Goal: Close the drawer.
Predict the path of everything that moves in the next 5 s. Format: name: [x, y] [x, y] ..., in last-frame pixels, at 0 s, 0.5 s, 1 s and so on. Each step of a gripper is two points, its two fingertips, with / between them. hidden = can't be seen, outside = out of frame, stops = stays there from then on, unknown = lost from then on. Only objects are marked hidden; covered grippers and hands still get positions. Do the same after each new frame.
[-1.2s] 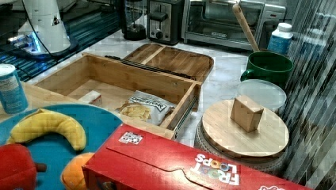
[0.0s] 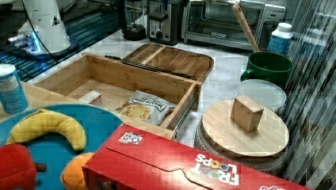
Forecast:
wooden drawer with black handle: [121, 93] [121, 93] [121, 93] [121, 93] [121, 93] [119, 94] [115, 97] [106, 106] [93, 119] [87, 124] [81, 129]
small white box: [90, 100] [90, 100] [90, 100] [90, 100] [90, 100] [88, 102] [84, 105] hidden hidden hidden hidden
robot gripper: [164, 11]/[166, 9] [163, 19]/[165, 17] [162, 30]/[163, 28] [160, 46]/[162, 43] [159, 61]/[160, 58] [151, 69]/[153, 66] [143, 71]/[145, 69] [134, 80]/[136, 78] [121, 93]/[123, 91] [118, 100]/[120, 98] [114, 107]/[117, 104]

